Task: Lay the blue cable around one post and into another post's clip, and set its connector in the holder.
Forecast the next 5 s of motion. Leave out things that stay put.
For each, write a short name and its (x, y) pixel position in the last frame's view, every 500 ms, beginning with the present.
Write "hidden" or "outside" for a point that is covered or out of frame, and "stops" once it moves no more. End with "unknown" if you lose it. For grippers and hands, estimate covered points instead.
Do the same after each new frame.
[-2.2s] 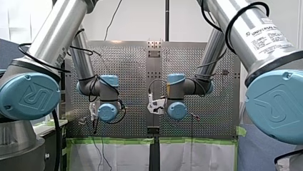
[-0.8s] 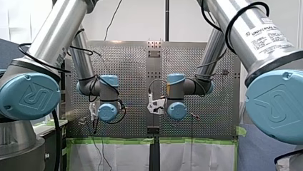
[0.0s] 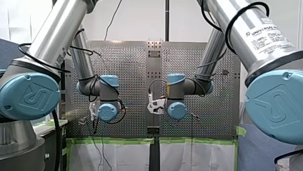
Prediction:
blue cable: (114, 118) (114, 118) (114, 118) (114, 118) (114, 118) (114, 118) (113, 120) (113, 120) (113, 119) (113, 116) (113, 109)
robot's left gripper: (119, 104) (119, 104) (119, 104) (119, 104) (119, 104) (119, 104) (116, 106) (116, 106) (116, 106) (118, 98) (116, 86)
robot's right gripper: (164, 101) (164, 101) (164, 101) (164, 101) (164, 101) (164, 102) (164, 104) (164, 104) (164, 104) (158, 93) (160, 77)

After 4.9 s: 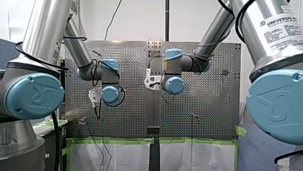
blue cable: (113, 111) (113, 102) (110, 94) (102, 87) (97, 84) (96, 84) (95, 85) (93, 86) (93, 87) (92, 88) (92, 89)
robot's left gripper: (116, 90) (113, 72) (105, 57) (96, 41) (88, 29) (90, 36) (87, 33) (84, 37) (77, 40) (80, 45) (80, 50)
robot's right gripper: (160, 81) (158, 57) (157, 49) (153, 42) (148, 40) (143, 39) (140, 40) (136, 38) (133, 36) (134, 38) (135, 44)

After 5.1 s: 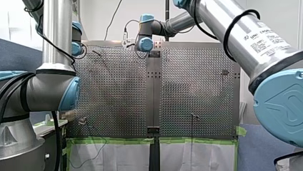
blue cable: (92, 90) (93, 92) (93, 93) (95, 94) (97, 95) (99, 95) (102, 95) (107, 95) (111, 95) (114, 95) (118, 95)
robot's left gripper: (80, 50) (82, 57) (84, 59) (87, 61) (84, 62) (86, 64) (88, 64) stops
robot's right gripper: (136, 45) (138, 50) (141, 57) (143, 66) (146, 72) (155, 80) (167, 87) (183, 94) (197, 101) (207, 107) (220, 113)

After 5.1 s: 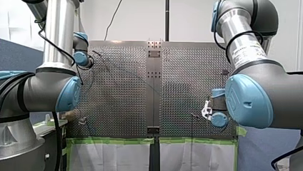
blue cable: (118, 95) (121, 96) (122, 98) (124, 100) (125, 101) (125, 102) (125, 100) (125, 99) stops
robot's left gripper: (89, 64) (89, 64) (89, 64) (89, 64) (89, 64) (90, 64) (90, 64) (87, 66) (81, 68) (81, 56) (82, 32)
robot's right gripper: (222, 114) (233, 129) (235, 140) (240, 146) (244, 153) (231, 140) (233, 127) (234, 110) (234, 100) (232, 100) (231, 100)

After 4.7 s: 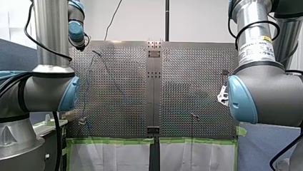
robot's left gripper: (81, 47) (86, 27) (88, 40) (89, 45) (90, 44) (89, 45) (87, 45) (87, 45) (88, 45) (102, 42) (111, 56)

